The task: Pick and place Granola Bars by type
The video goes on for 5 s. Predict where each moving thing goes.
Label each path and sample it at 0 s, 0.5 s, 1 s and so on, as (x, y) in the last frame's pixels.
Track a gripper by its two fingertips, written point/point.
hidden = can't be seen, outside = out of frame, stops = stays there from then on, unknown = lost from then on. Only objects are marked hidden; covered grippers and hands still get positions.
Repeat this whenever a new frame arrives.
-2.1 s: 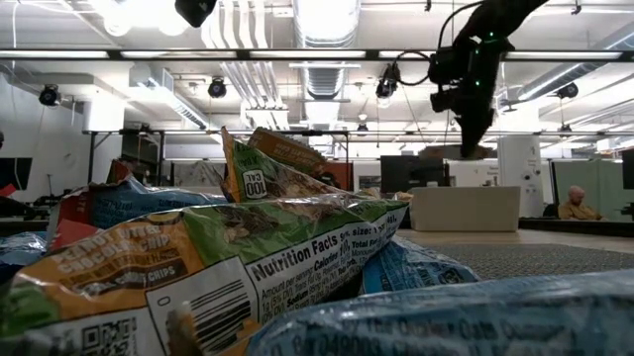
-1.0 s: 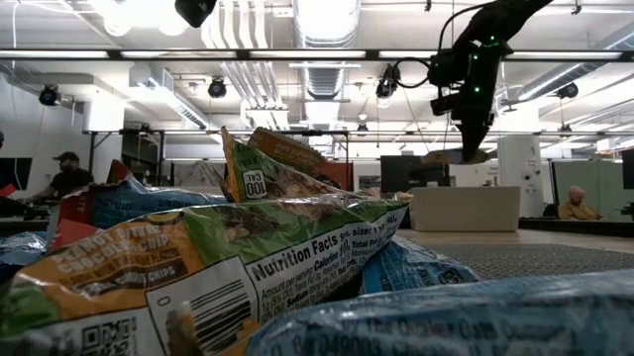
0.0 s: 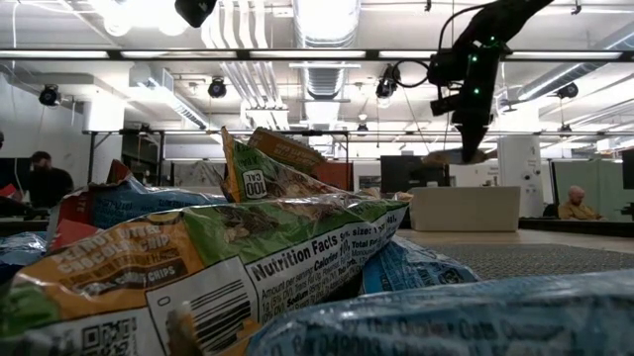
brown and blue granola bar: (456, 157) (460, 165) (464, 177) hidden hidden hidden hidden hidden hidden hidden hidden
robot's right gripper: (466, 161)/(466, 160) (471, 168)/(471, 168) (474, 181)/(474, 180) (472, 181)/(473, 179) (467, 176)/(467, 176) (446, 150)/(446, 150) (410, 68)/(410, 68) outside outside outside outside

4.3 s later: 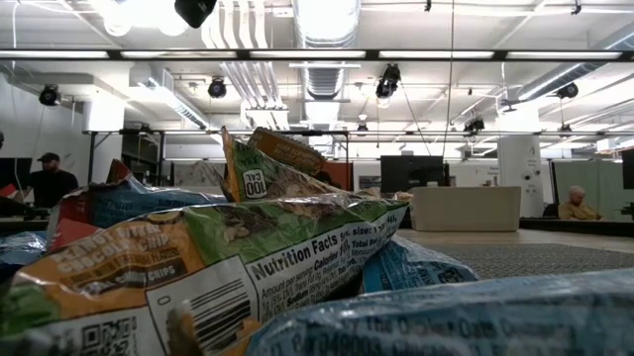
robot's left gripper: outside outside (230, 5)/(230, 5) (234, 21)/(234, 21) (224, 2)/(224, 2) stops

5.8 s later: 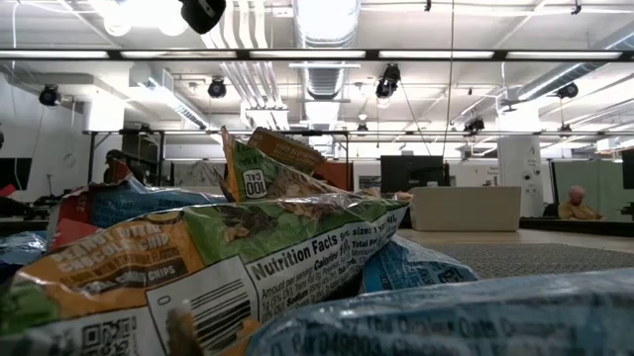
robot's left gripper: outside outside (262, 28)/(252, 7) (249, 12)/outside (271, 50)/(250, 32) (291, 31)/(268, 4) (279, 16)/outside (273, 104)/(221, 91) (267, 170)/(208, 168) (262, 203)/(203, 204) (265, 202)/(205, 205)

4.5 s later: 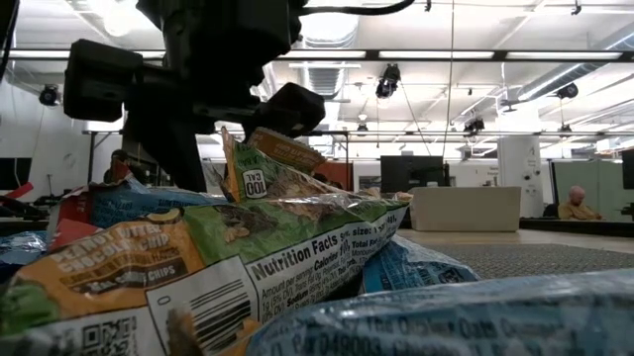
robot's left gripper: (262, 203)/(203, 204) (265, 202)/(205, 205) (263, 200)/(200, 203) (262, 197)/(199, 199) (261, 196)/(207, 198) (264, 195)/(210, 197) (288, 169)/(238, 167) (349, 54)/(308, 42) (306, 151)/(259, 147) (369, 126)/(328, 120) (329, 151)/(282, 142)

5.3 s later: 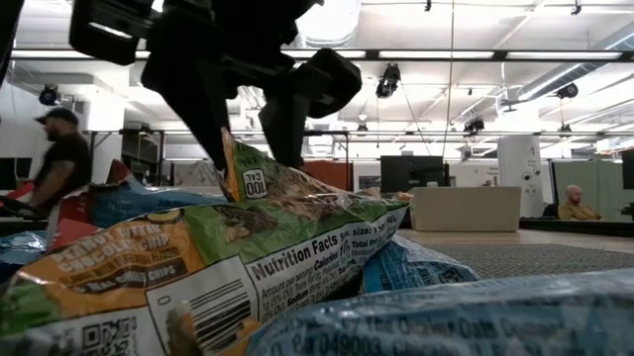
orange and blue granola bar: hidden hidden hidden hidden hidden hidden (309, 111) (365, 55) (395, 32) (402, 33) (400, 37)
robot's left gripper: (284, 168)/(228, 159) (266, 198)/(212, 200) (257, 217)/(204, 221) (251, 233)/(202, 238) (239, 236)/(213, 239) (231, 237)/(217, 238) (274, 165)/(262, 165) (362, 71)/(358, 70) (389, 48)/(387, 47) (402, 44)/(402, 43) (397, 50)/(397, 49)

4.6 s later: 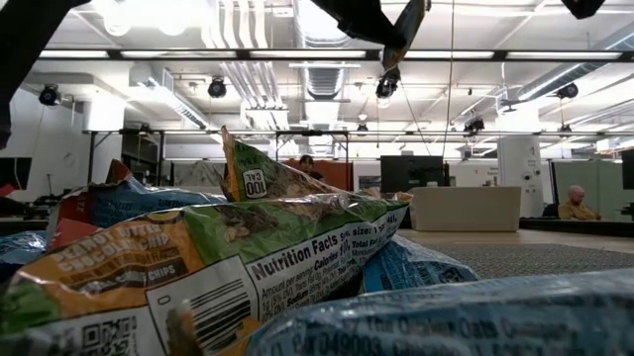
orange and blue granola bar: (403, 34) (399, 38) (395, 42) (392, 45) (387, 48) (385, 47) (400, 64) (417, 88) (420, 104) (418, 126) (420, 131)
robot's left gripper: (401, 46)/(401, 45) (395, 52)/(395, 51) (391, 55)/(391, 55) (391, 55)/(391, 54) (388, 57)/(388, 56) (379, 62)/(379, 61) (404, 72)/(406, 71) (421, 95)/(423, 94) (421, 113)/(423, 112) (420, 135)/(422, 134) (421, 136)/(423, 134)
robot's right gripper: outside outside outside outside outside (488, 8)/(488, 8) stops

